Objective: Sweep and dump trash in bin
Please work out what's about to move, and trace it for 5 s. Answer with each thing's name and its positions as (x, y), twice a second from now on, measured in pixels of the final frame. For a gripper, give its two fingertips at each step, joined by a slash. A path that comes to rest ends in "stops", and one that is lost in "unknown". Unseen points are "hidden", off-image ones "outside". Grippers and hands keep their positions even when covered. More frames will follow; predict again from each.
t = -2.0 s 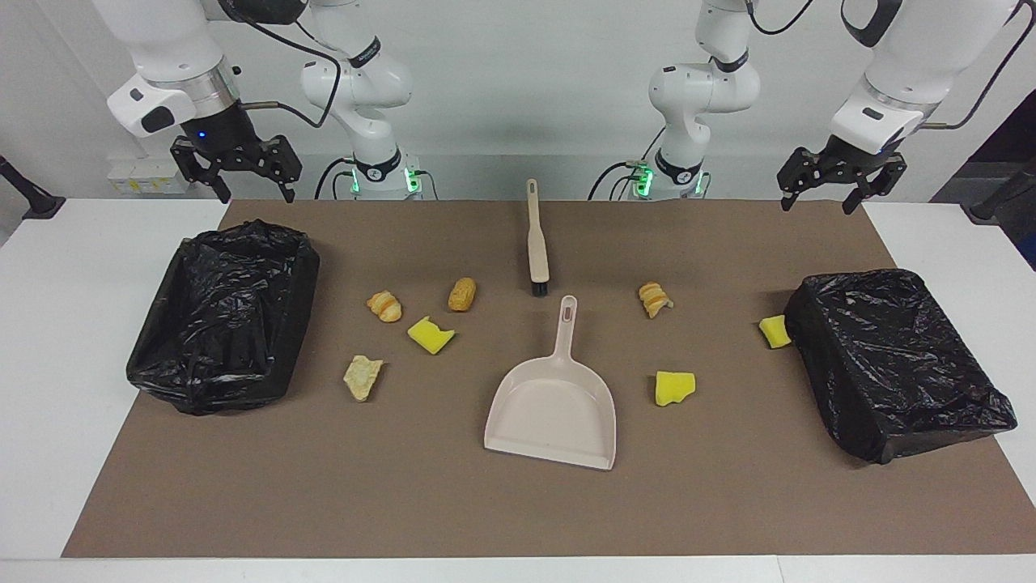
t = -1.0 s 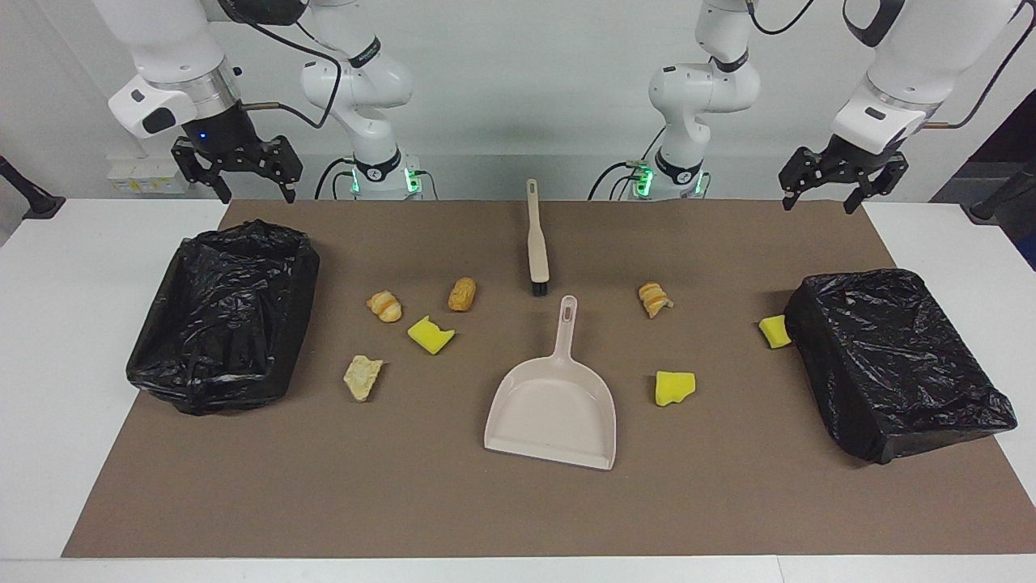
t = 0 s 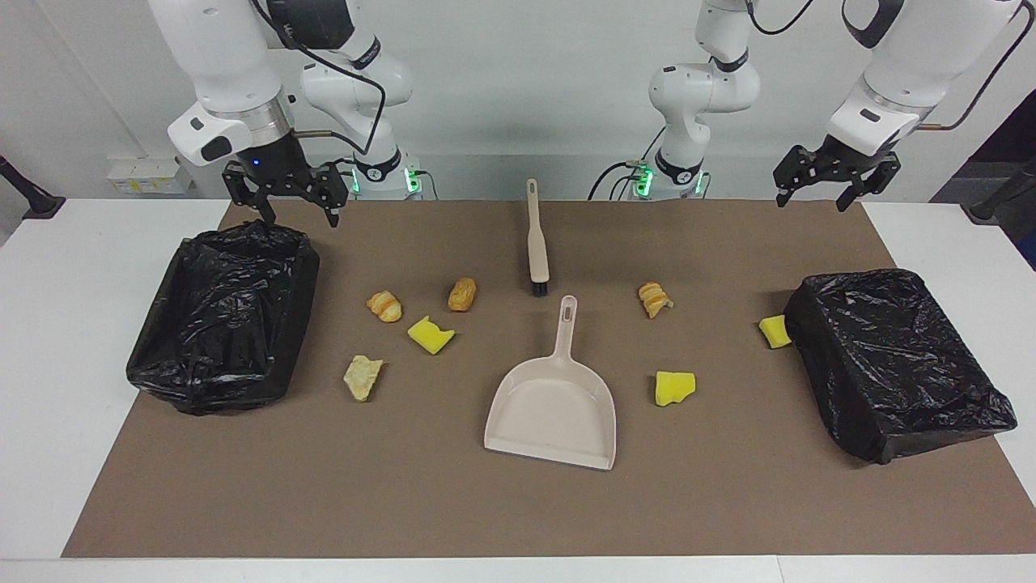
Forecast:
beige dustpan: (552, 402) (552, 402) (552, 402) (552, 402) (552, 402) (549, 403) (547, 408) (522, 408) (475, 369) (429, 331) (410, 328)
robot's left gripper: (784, 203)/(839, 206) (773, 209)/(828, 213) (723, 241)/(775, 250) (668, 231)/(715, 242) (618, 203)/(661, 215) (587, 198)/(628, 209) (555, 199)/(594, 209) (534, 202)/(572, 211) (517, 212)/(553, 220) (527, 219)/(537, 221) (540, 219)/(551, 220)
robot's right gripper: (276, 223)/(334, 224) (339, 280)/(395, 286) (436, 318)/(487, 327) (510, 312)/(555, 325) (541, 326)/(585, 337) (552, 331)/(579, 337) (555, 337)/(571, 339) (520, 330)/(537, 330) (434, 291)/(451, 285) (338, 281)/(349, 267) (331, 305)/(338, 290)

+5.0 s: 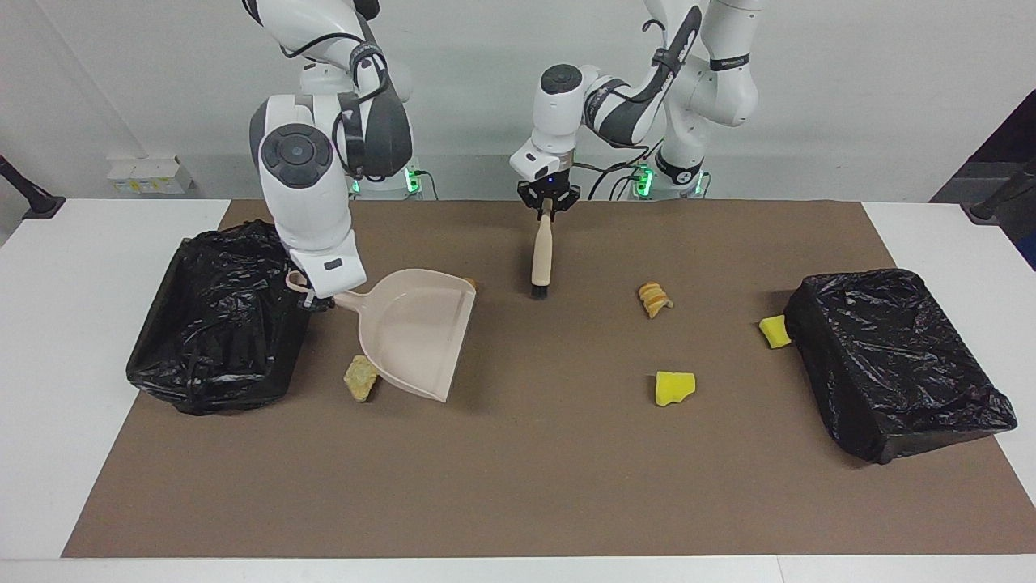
beige dustpan: (408, 329) (440, 324) (497, 332) (515, 332) (524, 323) (521, 319) (524, 319) stops
beige hand brush with black bristles: (542, 245) (599, 271) (684, 292) (741, 298) (770, 306) (751, 317) (726, 327) (754, 342) (707, 353) (631, 338) (618, 320)
yellow sponge piece: (775, 330) (775, 330) (775, 330) (775, 330) (774, 333) (754, 345) (712, 360) (712, 360) (681, 358) (611, 344) (569, 326)
yellow sponge piece: (673, 387) (673, 387) (673, 387) (673, 387) (673, 387) (673, 387) (673, 387) (673, 387) (659, 391) (598, 392) (575, 393)
robot's left gripper: (539, 219)/(550, 220) (584, 240)/(596, 239) (661, 260)/(672, 256) (711, 267)/(722, 261) (745, 273)/(756, 267) (710, 293)/(720, 287) (686, 289)/(698, 284) (738, 302)/(751, 300) (697, 316)/(709, 315) (632, 306)/(644, 309) (568, 274)/(580, 278)
robot's right gripper: (330, 304)/(337, 289) (366, 302)/(372, 288) (430, 308)/(436, 295) (448, 309)/(454, 297) (465, 307)/(468, 294) (455, 315)/(456, 301) (466, 314)/(468, 301) stops

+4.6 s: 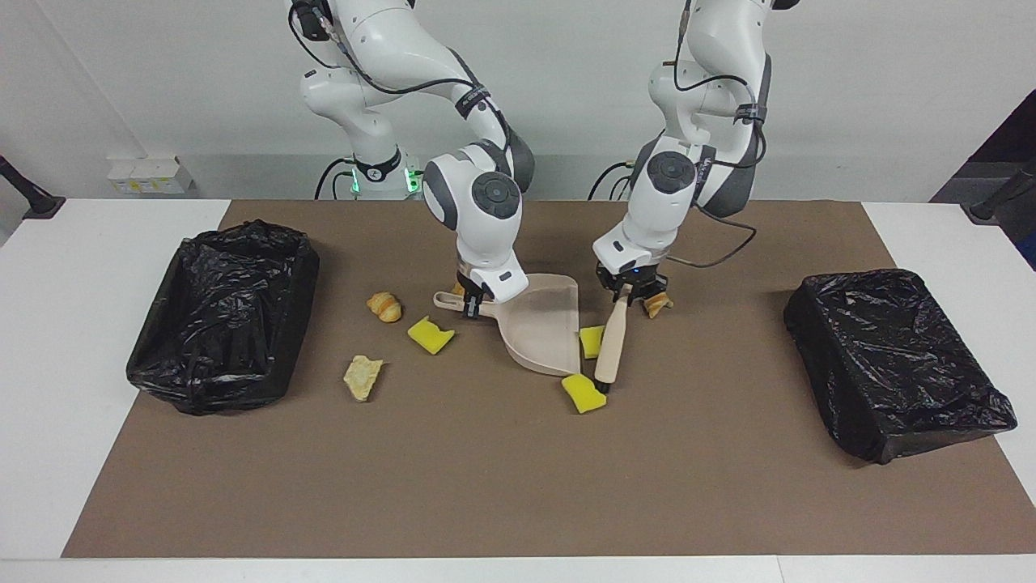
beige dustpan: (531, 321) (531, 321) (531, 321) (531, 321) (531, 321) (531, 321) (530, 321) (530, 321) (528, 324) (518, 329) (508, 334)
beige hand brush with black bristles: (614, 334) (619, 316) (625, 299) (664, 277) (652, 272) (609, 285) (586, 283) (575, 281) (593, 306) (595, 340) (590, 359)
yellow sponge piece: (594, 340) (562, 322) (531, 304) (529, 303) (529, 303) (529, 303) (529, 303) (528, 303) (527, 304) (520, 307) (511, 311)
yellow sponge piece: (583, 392) (573, 393) (564, 393) stops
croissant piece: (654, 300) (654, 300) (654, 300) (654, 300) (640, 306) (597, 319) (573, 321) (557, 321) (551, 321) (540, 327) (529, 333)
robot's left gripper: (616, 300)/(628, 303) (566, 269)/(577, 273) (614, 261)/(627, 261) (647, 252)/(656, 246) (629, 246)/(639, 241) (596, 257)/(607, 256) (558, 245)/(570, 247) (555, 244)/(567, 246) (597, 263)/(609, 264) (583, 307)/(596, 308) (582, 320)/(595, 321)
robot's right gripper: (470, 315)/(472, 302) (470, 315)/(472, 302) (470, 315)/(472, 302) (470, 315)/(472, 302) (469, 314)/(472, 301) (469, 314)/(472, 301) (469, 314)/(472, 301) (469, 314)/(472, 301) (466, 309)/(470, 297) (455, 307)/(460, 294) (445, 305)/(453, 294)

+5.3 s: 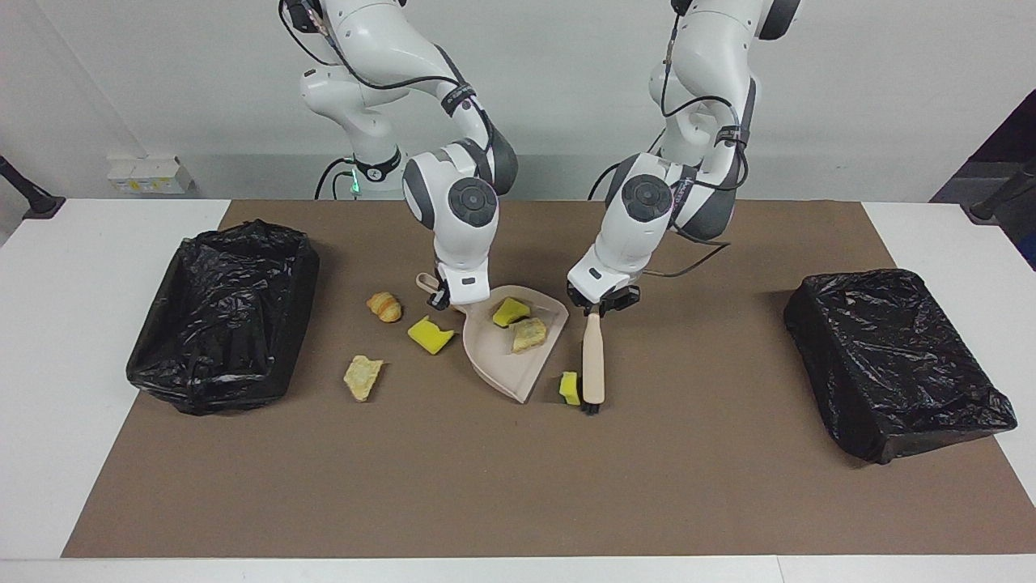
beige dustpan: (508, 335) (508, 335) (508, 335) (502, 330) (437, 323) (296, 319) (196, 309) (177, 303) (177, 297) (181, 294) (163, 279)
beige hand brush with black bristles: (592, 355) (556, 330) (568, 318) (605, 317) (651, 320) (672, 321) stops
yellow sponge piece: (510, 311) (510, 311) (508, 310) (501, 304) (441, 295) (304, 289) (206, 280) (204, 272) (211, 266) (228, 266) (247, 276)
yellow sponge piece: (573, 387) (525, 359) (511, 356) (504, 351) (441, 343) (297, 338) (204, 330) (201, 322) (233, 319) (249, 321) (249, 323)
croissant piece: (528, 334) (526, 332) (522, 330) (515, 323) (454, 313) (316, 306) (221, 300) (215, 293) (221, 287) (236, 289) (252, 294)
robot's left gripper: (587, 314)/(599, 315) (561, 296)/(573, 299) (559, 280)/(571, 283) (597, 269)/(611, 271) (644, 278)/(657, 278) (655, 280)/(667, 279) stops
robot's right gripper: (445, 304)/(453, 293) (445, 304)/(453, 293) (445, 304)/(453, 293) (445, 304)/(453, 293) (374, 289)/(383, 276) (217, 285)/(230, 272) (87, 275)/(101, 262) (80, 284)/(88, 269) (93, 284)/(99, 268) (97, 283)/(102, 267) (89, 263)/(94, 246)

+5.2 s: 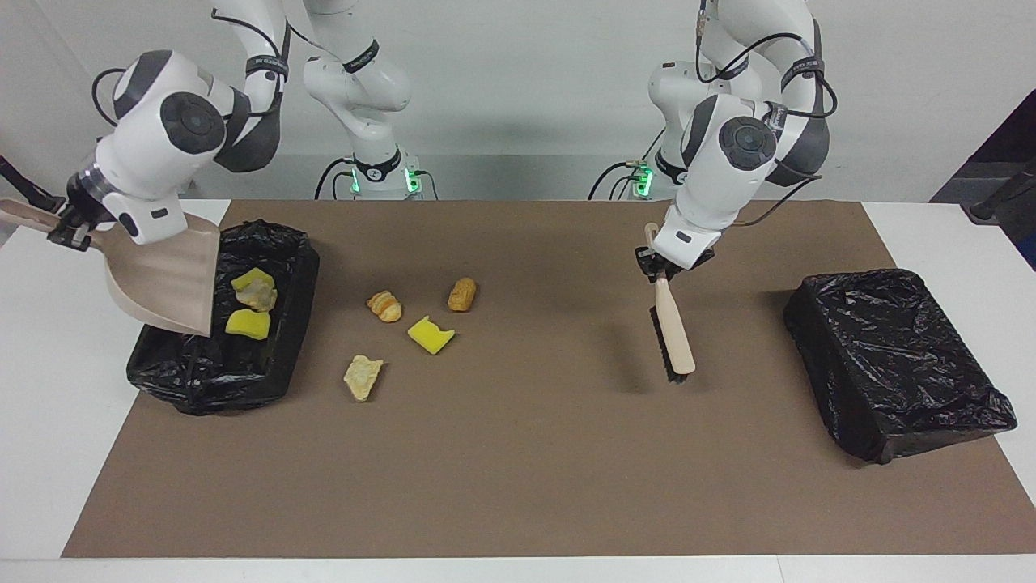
beige dustpan: (151, 270) (193, 270) (320, 305) (458, 342) (502, 355) (545, 382) (563, 389) stops
beige hand brush with black bristles: (672, 321) (672, 321) (664, 315) (632, 290) (587, 254) (564, 244) hidden hidden hidden (546, 227) (546, 227)
robot's left gripper: (653, 279)/(666, 278) (653, 279)/(666, 278) (652, 279)/(664, 277) (621, 254)/(633, 254) (580, 225)/(591, 224) (553, 218)/(563, 218) (540, 207)/(550, 207) (537, 204)/(548, 205) (538, 205)/(575, 202) (557, 194)/(596, 195) (625, 214)/(669, 216)
robot's right gripper: (58, 240)/(65, 223) (75, 218)/(88, 204) (259, 252)/(275, 242) (420, 276)/(436, 270) (467, 290)/(483, 286) (523, 317)/(538, 314) (546, 321)/(561, 320) (547, 326)/(564, 326) (529, 323)/(575, 320) (470, 284)/(520, 281) (462, 227)/(510, 223)

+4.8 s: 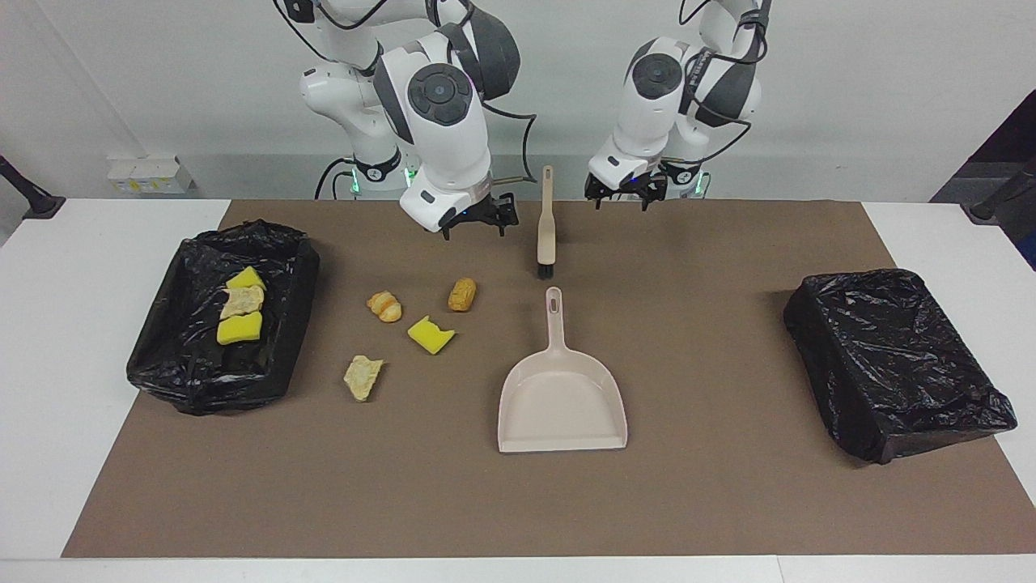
beige hand brush with black bristles: (546, 227) (546, 227) (546, 227) (545, 227) (544, 227) (541, 227) (503, 230) (423, 251) (369, 286) (351, 309) (333, 337)
robot's left gripper: (598, 207)/(641, 208) (682, 221)/(729, 224) (734, 216)/(785, 221) (738, 226)/(789, 231) (737, 229)/(788, 234) (735, 236)/(786, 241) (710, 259)/(760, 266) (629, 295)/(676, 301) (556, 308)/(600, 313) (533, 310)/(575, 314) (539, 316)/(562, 317)
robot's right gripper: (450, 236)/(500, 233) (488, 211)/(531, 208) (519, 199)/(558, 201) (531, 196)/(568, 198) (531, 192)/(560, 194) (543, 193)/(553, 194) (518, 186)/(528, 188) (425, 210)/(438, 212) (360, 242)/(372, 242) (341, 263)/(354, 263) (302, 294)/(316, 293)

